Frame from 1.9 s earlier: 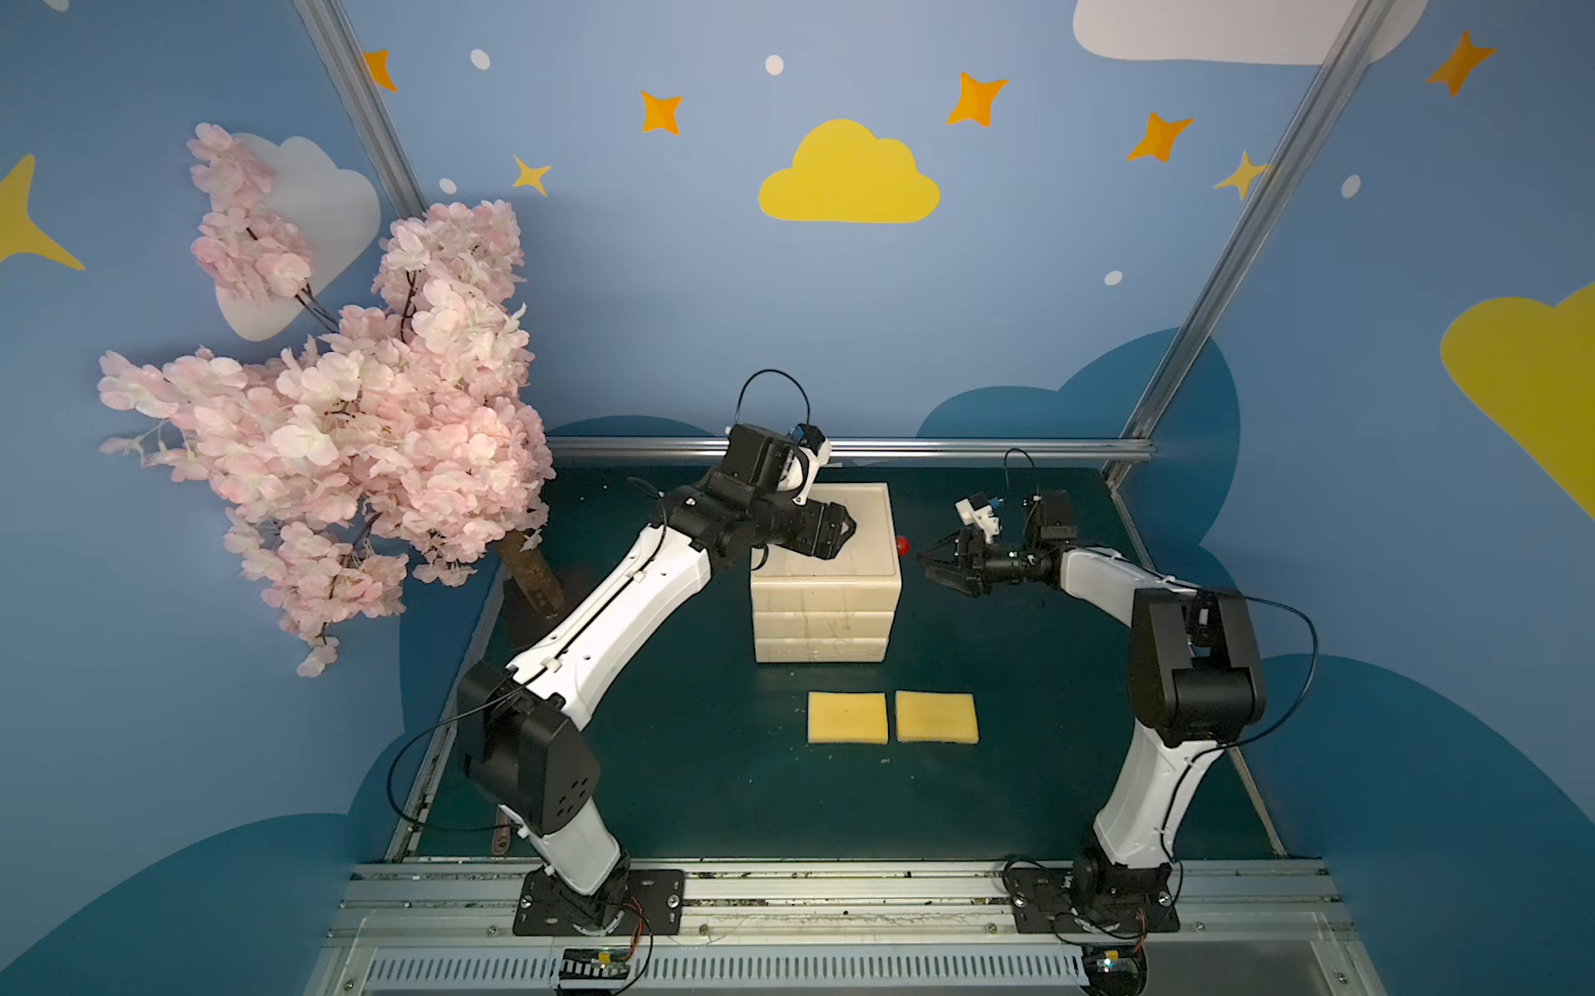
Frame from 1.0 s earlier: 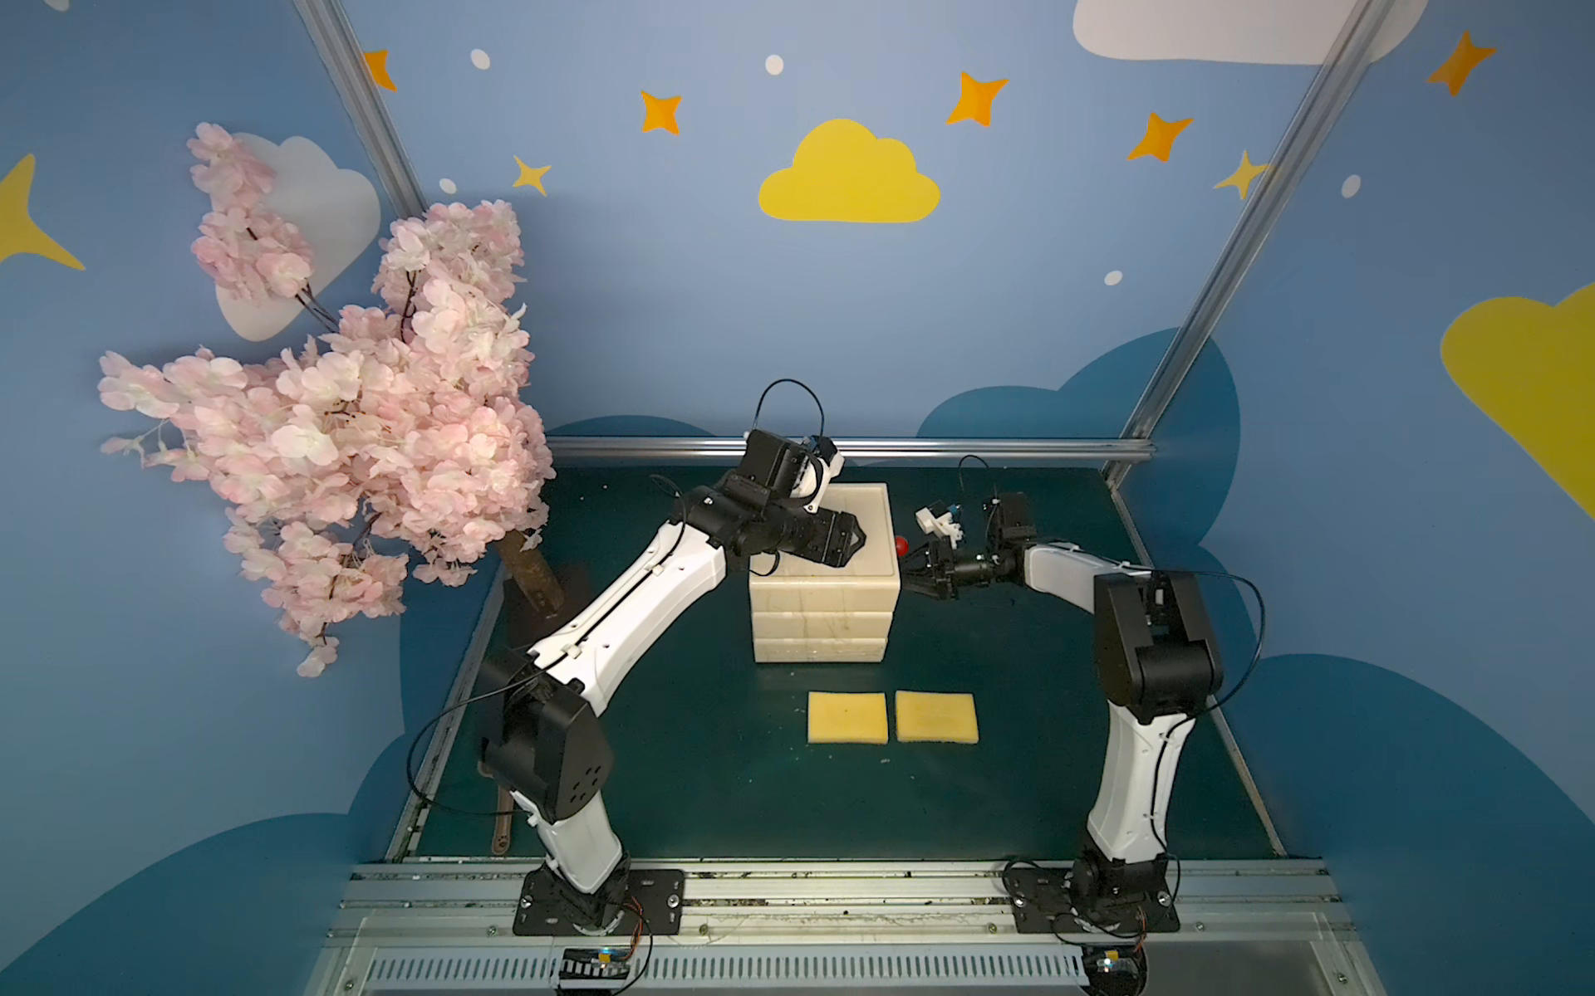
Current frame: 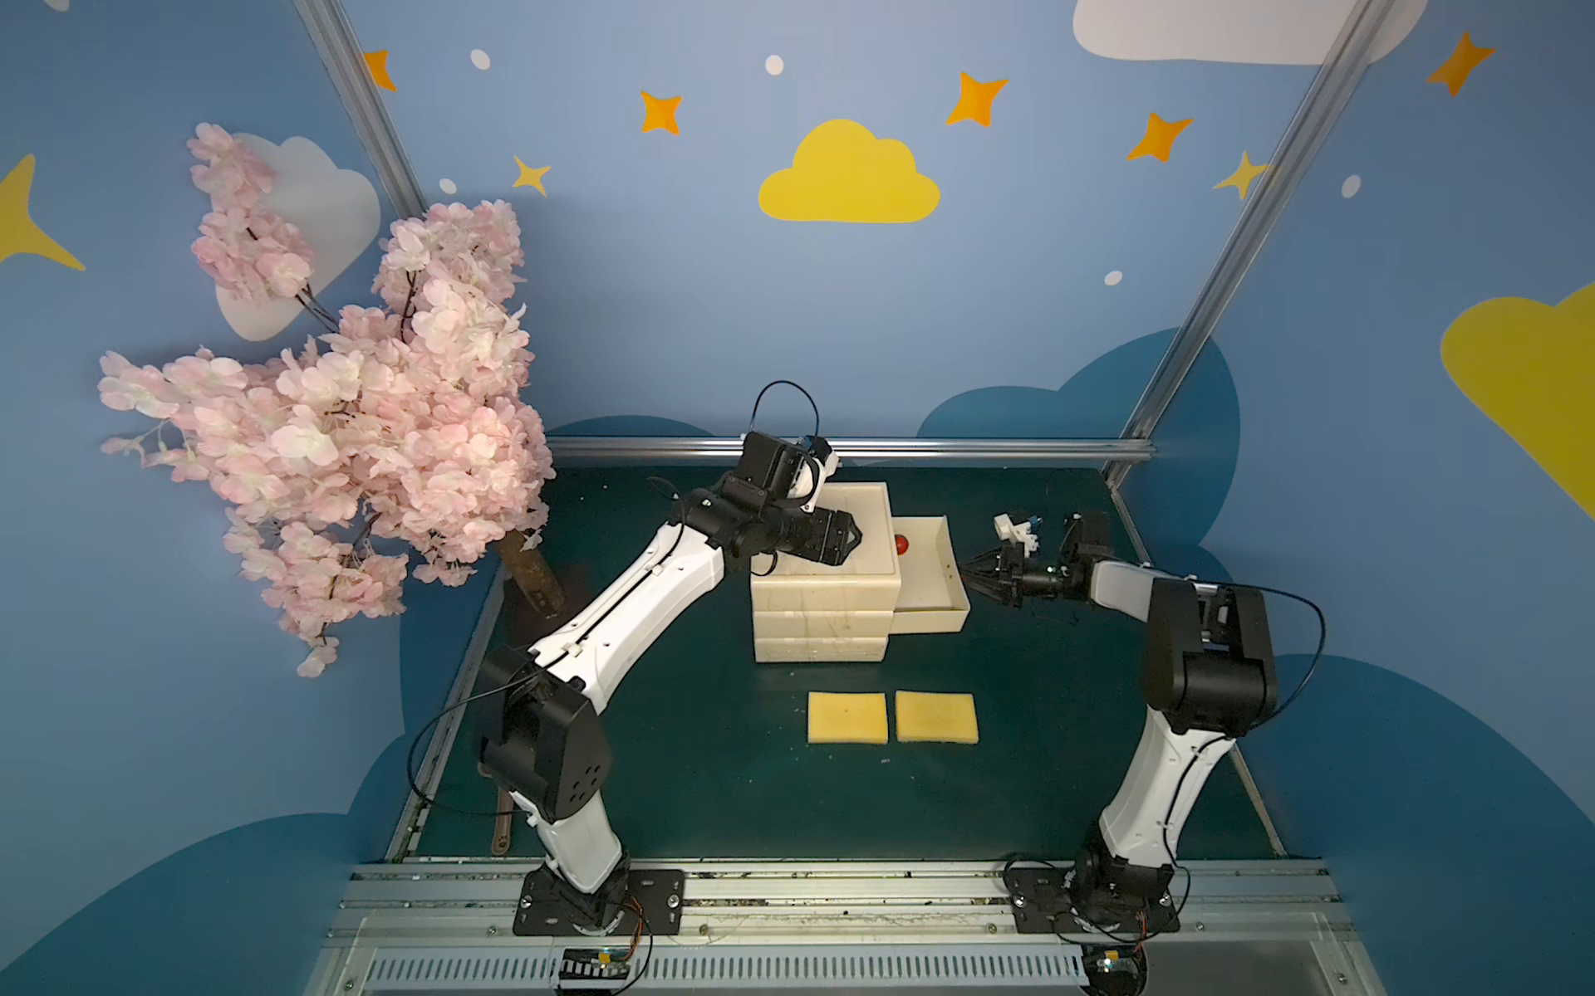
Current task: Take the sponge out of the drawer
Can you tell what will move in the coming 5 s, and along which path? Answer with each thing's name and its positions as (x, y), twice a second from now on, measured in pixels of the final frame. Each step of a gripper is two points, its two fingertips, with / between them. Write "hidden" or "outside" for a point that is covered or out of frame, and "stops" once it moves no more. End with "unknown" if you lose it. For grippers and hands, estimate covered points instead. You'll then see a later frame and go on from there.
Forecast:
pink sponge: (907, 570) (917, 573) (921, 573) (925, 573) (925, 573) (925, 573) (927, 565) (937, 528) (919, 524) (886, 549) (878, 559)
right gripper: (962, 575)/(962, 568) (981, 567)/(981, 557) (995, 551)/(994, 538) (1009, 535)/(1007, 518) (916, 568)/(917, 557) (902, 579)/(905, 564) (908, 567)/(910, 560) (938, 529)/(939, 521) (928, 520)/(929, 512) (891, 539)/(893, 531) (881, 547)/(884, 539)

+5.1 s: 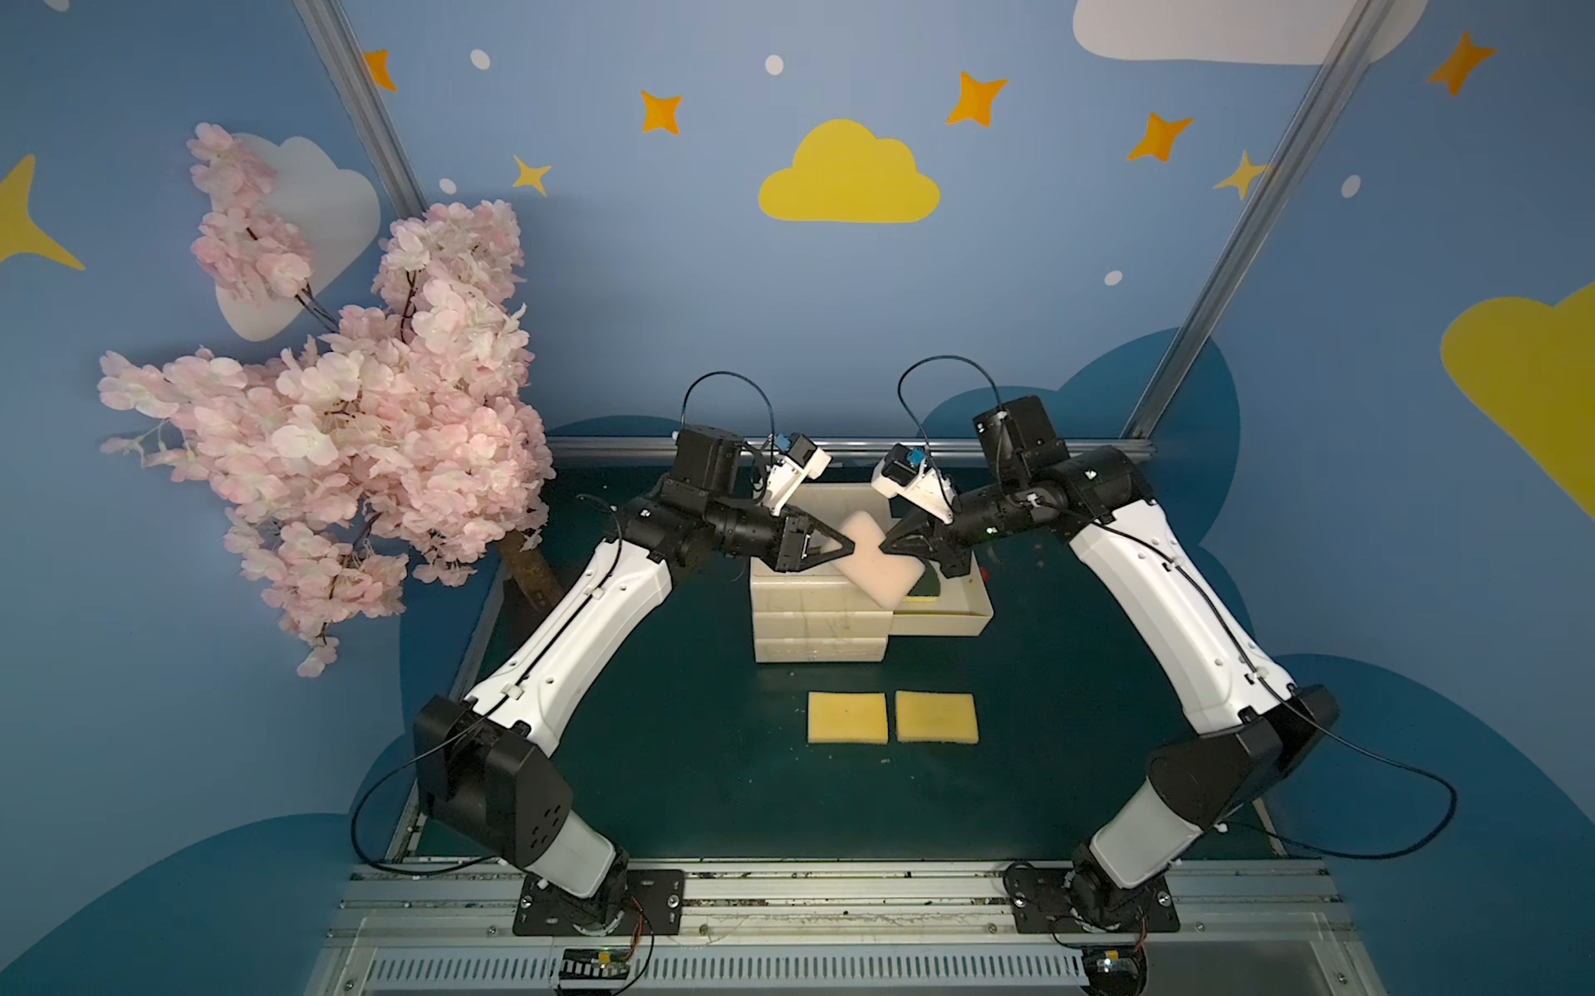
pink sponge: (877, 560) (863, 555) (826, 570) (783, 638) (764, 699) (761, 716) stops
left gripper: (855, 550)/(852, 543) (841, 545)/(841, 540) (804, 565)/(804, 560) (763, 635)/(763, 630) (745, 695)/(745, 690) (740, 715)/(740, 710) stops
right gripper: (880, 548)/(882, 540) (897, 535)/(892, 522) (941, 508)/(931, 488) (973, 493)/(964, 468) (982, 493)/(972, 469) (985, 496)/(975, 474) stops

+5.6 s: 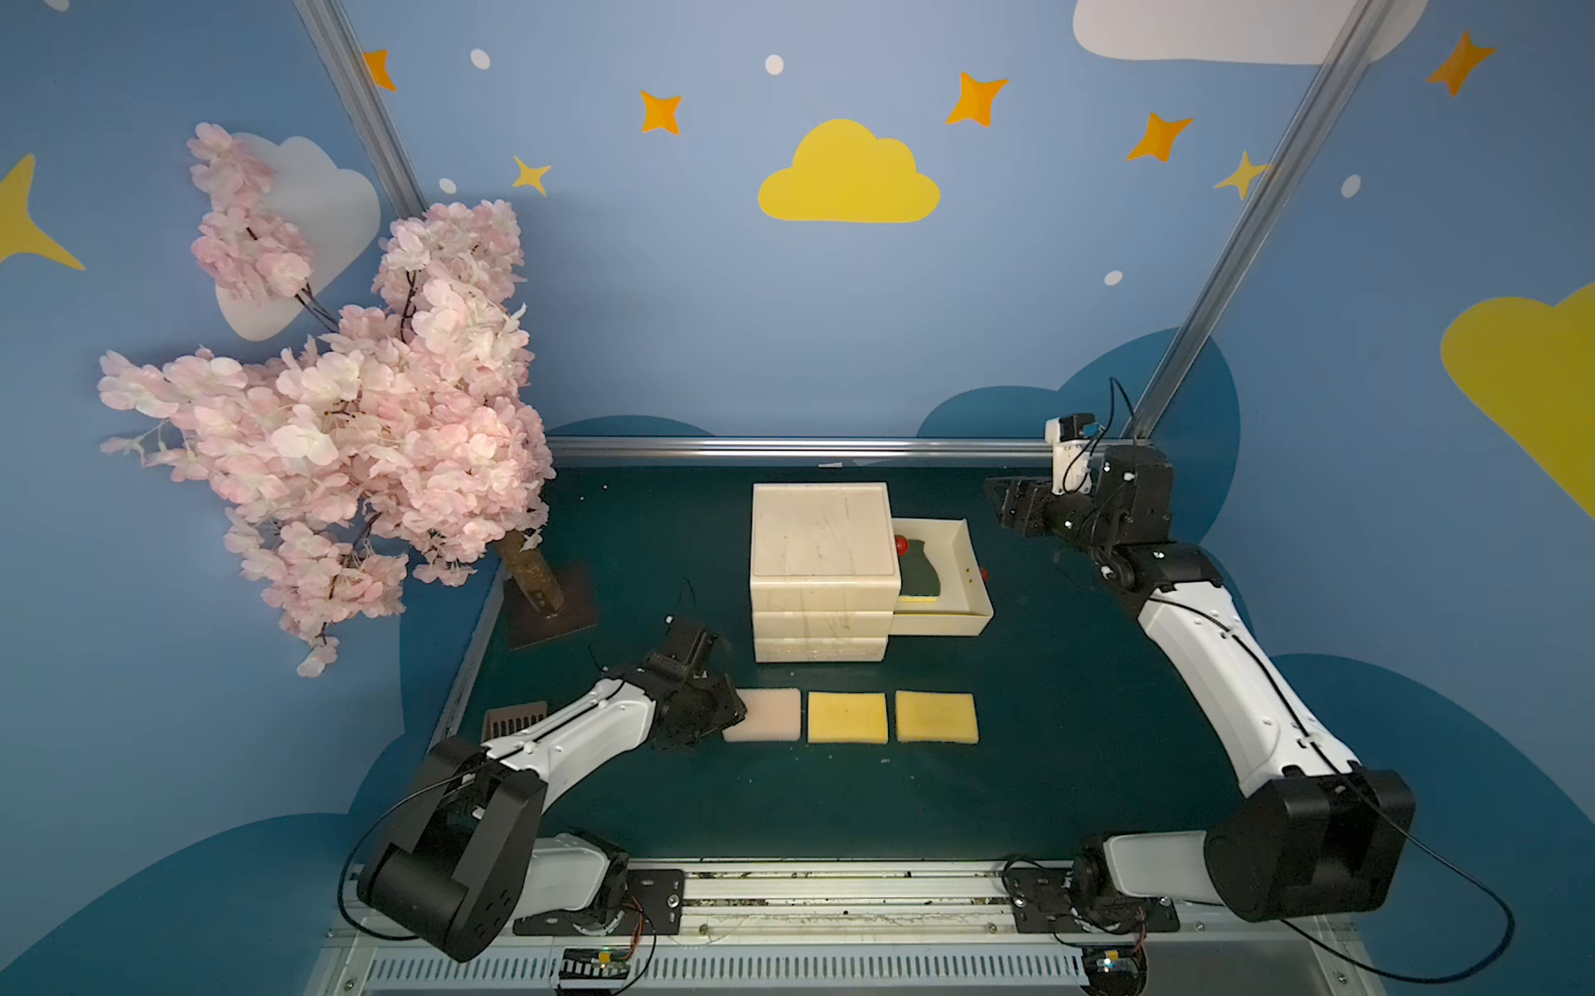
green and yellow scouring sponge: (917, 573) (917, 573) (917, 573) (917, 573) (917, 573) (917, 573) (915, 572) (914, 562) (935, 525) (922, 536) (894, 564)
left gripper: (740, 722)/(745, 707) (735, 725)/(740, 712) (746, 679)/(750, 659) (763, 633)/(767, 610) (789, 586)/(797, 566) (805, 558)/(815, 540) (804, 559)/(813, 541) (802, 560)/(810, 543) (824, 557)/(830, 543) (845, 554)/(850, 543) (861, 559)/(866, 549)
right gripper: (994, 500)/(984, 481) (994, 503)/(984, 483) (990, 528)/(984, 502) (974, 546)/(972, 518) (942, 555)/(943, 530) (917, 565)/(920, 544) (913, 573)/(914, 558) (922, 564)/(922, 557) (951, 530)/(951, 523) (942, 539)/(942, 533) (912, 563)/(912, 556)

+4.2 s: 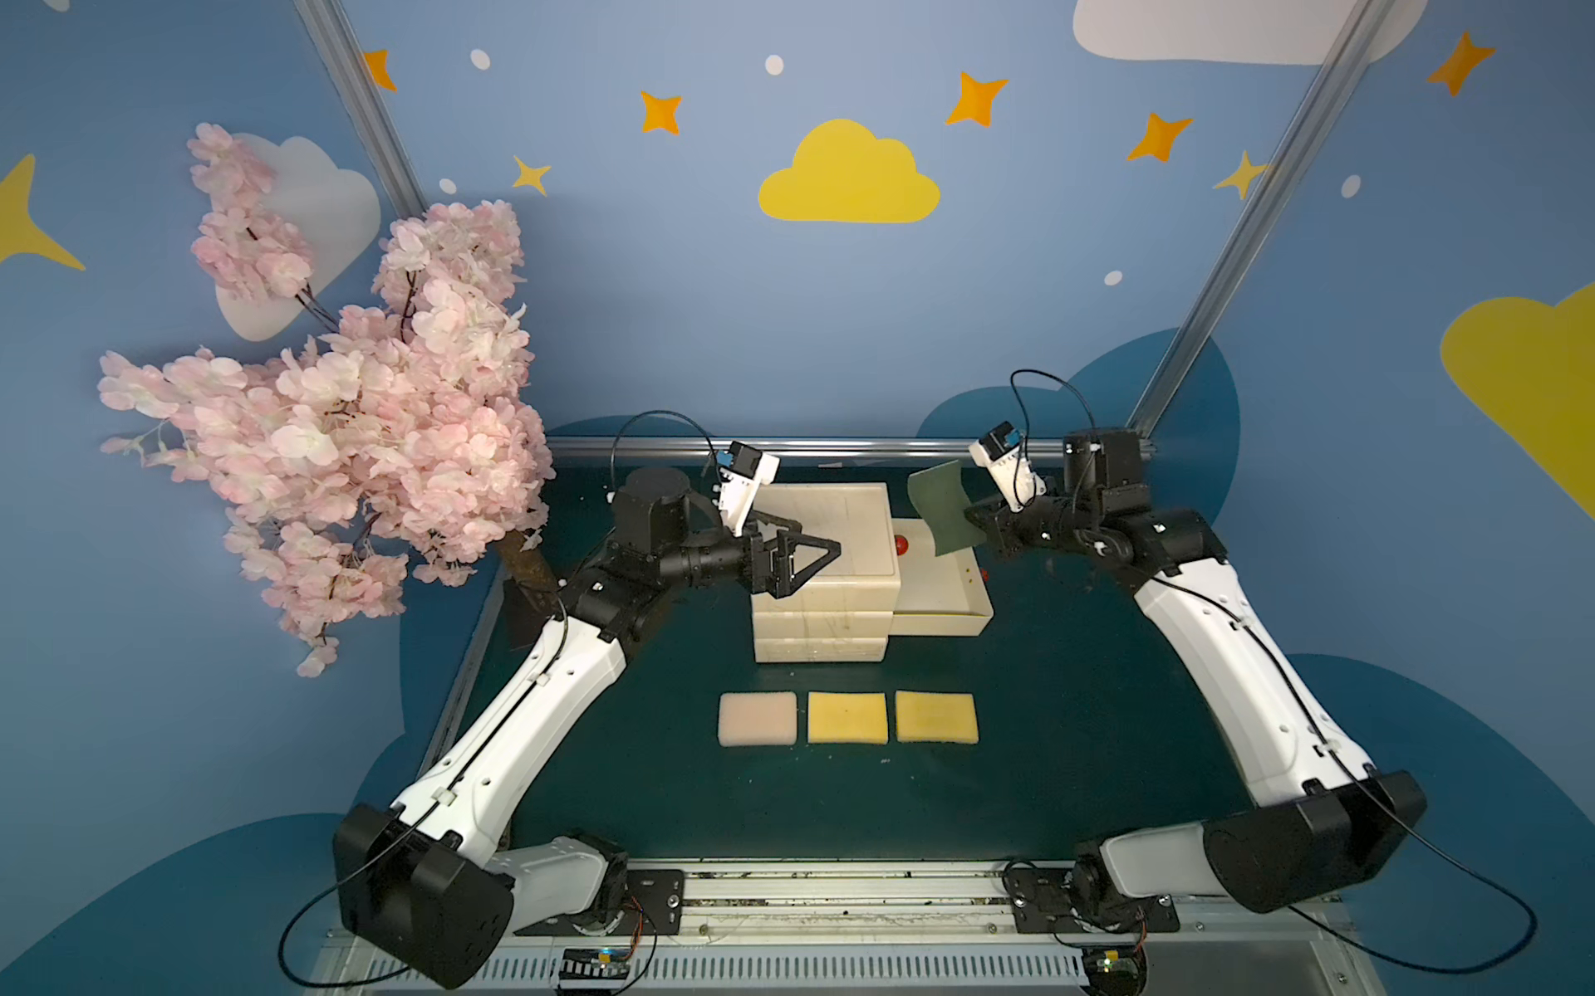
green and yellow scouring sponge: (945, 508) (907, 555) (885, 570) (882, 565) (871, 630) (860, 695) (862, 767) (862, 782) (917, 784) (950, 789) (948, 795)
left gripper: (835, 555)/(840, 543) (852, 553)/(857, 543) (867, 563)/(872, 553) (872, 560)/(872, 555) (860, 626)/(860, 621) (847, 692)/(847, 687) (855, 767)/(855, 759) (852, 789)/(852, 782) (905, 789)/(905, 782) (940, 792)/(940, 784) (944, 798)/(950, 783)
right gripper: (964, 515)/(964, 508) (927, 555)/(927, 550) (902, 568)/(902, 560) (895, 573)/(900, 555) (932, 549)/(927, 524) (969, 525)/(954, 493) (987, 545)/(972, 503) (987, 565)/(972, 518) (994, 568)/(982, 518) (1004, 575)/(994, 523) (1009, 577)/(999, 523)

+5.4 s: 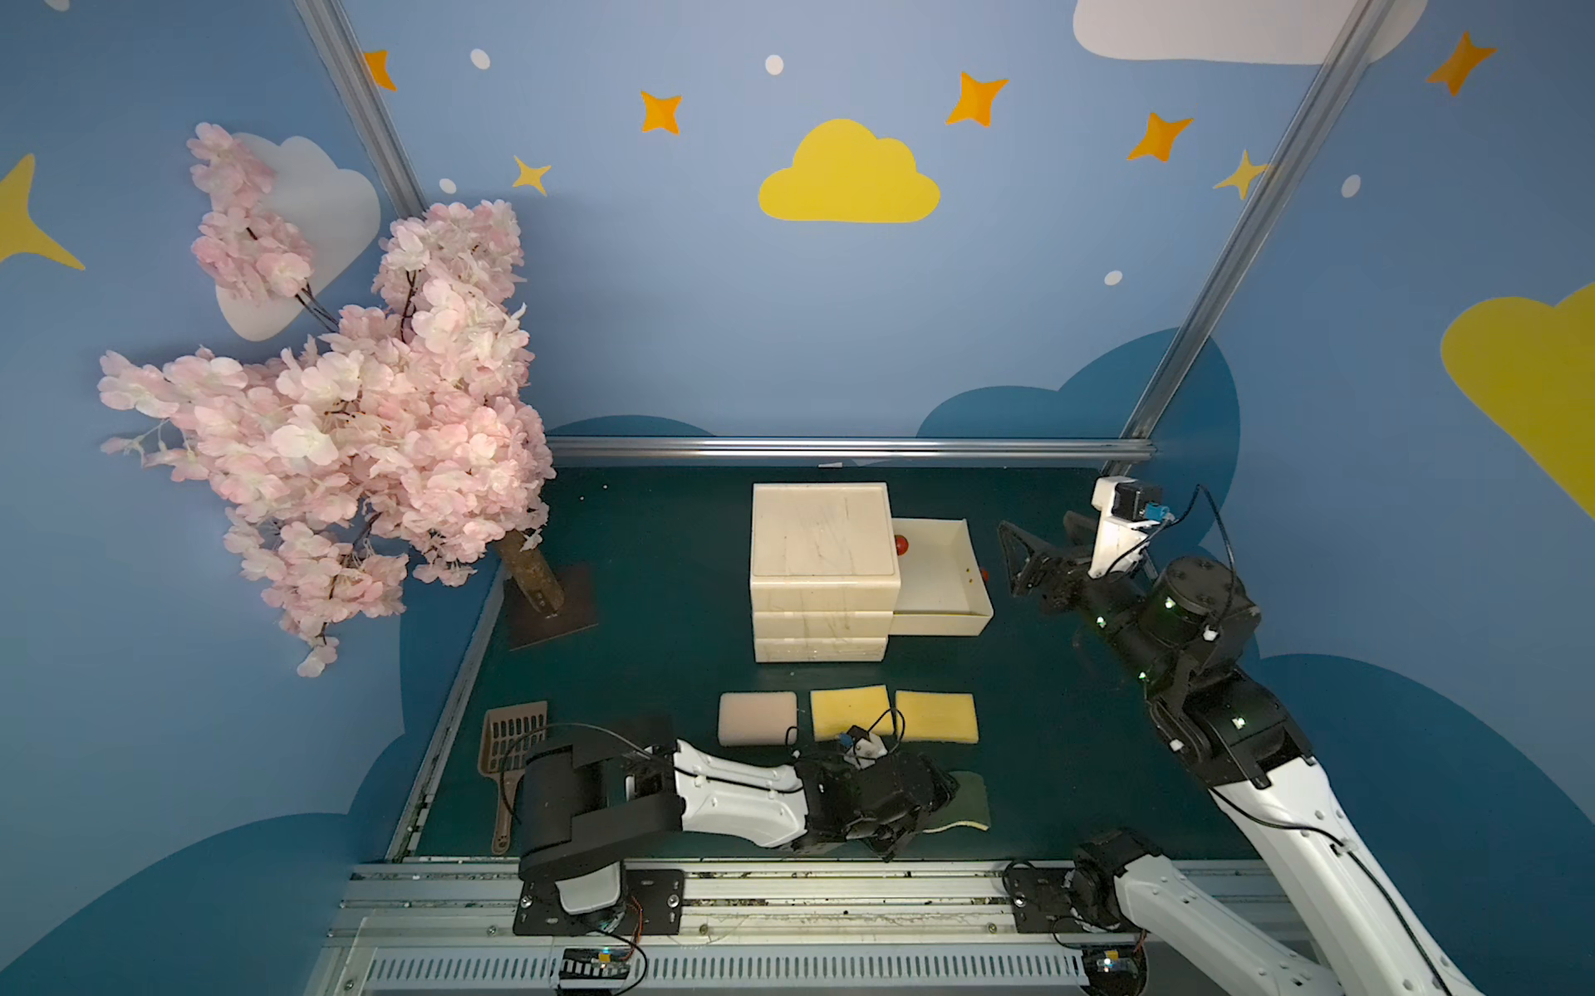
left gripper: (947, 802)/(957, 782) (938, 800)/(953, 784) (902, 760)/(922, 740) (875, 717)/(901, 678) (878, 715)/(913, 656) (864, 736)/(902, 680) (856, 747)/(898, 700) (851, 755)/(892, 715) (852, 722)/(871, 681) (813, 606)/(828, 557) (803, 572)/(818, 537)
right gripper: (1012, 578)/(1002, 523) (1014, 578)/(1004, 523) (1011, 573)/(1004, 520) (1002, 567)/(998, 518) (995, 575)/(993, 530) (997, 575)/(997, 531) (998, 577)/(998, 532) (998, 578)/(998, 533) (982, 575)/(982, 535) (957, 559)/(955, 530) (1011, 551)/(1015, 523)

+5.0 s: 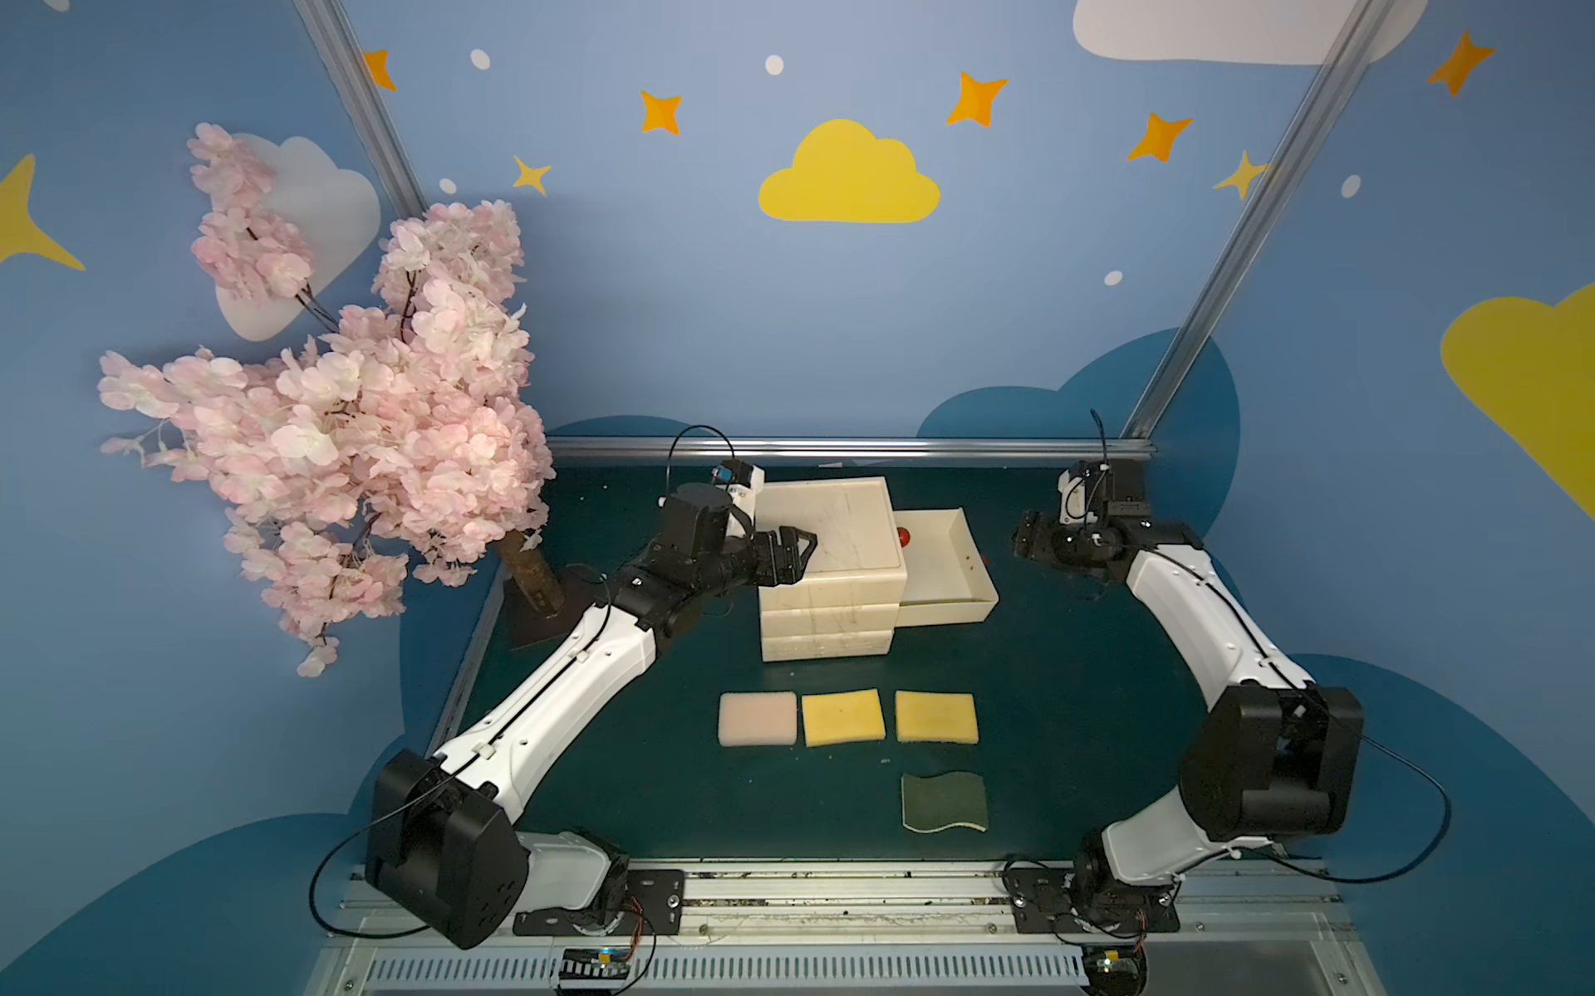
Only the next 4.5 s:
cream drawer with red knob: (930, 568) (930, 568) (930, 568) (930, 568) (925, 570) (867, 570) (835, 570) stops
left gripper: (802, 570)/(817, 535) (799, 564)/(813, 533) (795, 558)/(809, 530) (793, 553)/(805, 528) (797, 553)/(810, 533) (797, 553)/(810, 533) (797, 553)/(810, 533) (795, 535)/(807, 510) (862, 540)/(867, 528) (866, 542)/(871, 530)
right gripper: (1014, 550)/(1019, 523) (1012, 563)/(1018, 534) (1011, 575)/(1018, 546) (1007, 585)/(1014, 555) (994, 588)/(1002, 563) (932, 585)/(940, 563) (905, 585)/(910, 563) (930, 573)/(942, 553) (917, 603)/(907, 585) (905, 603)/(900, 585)

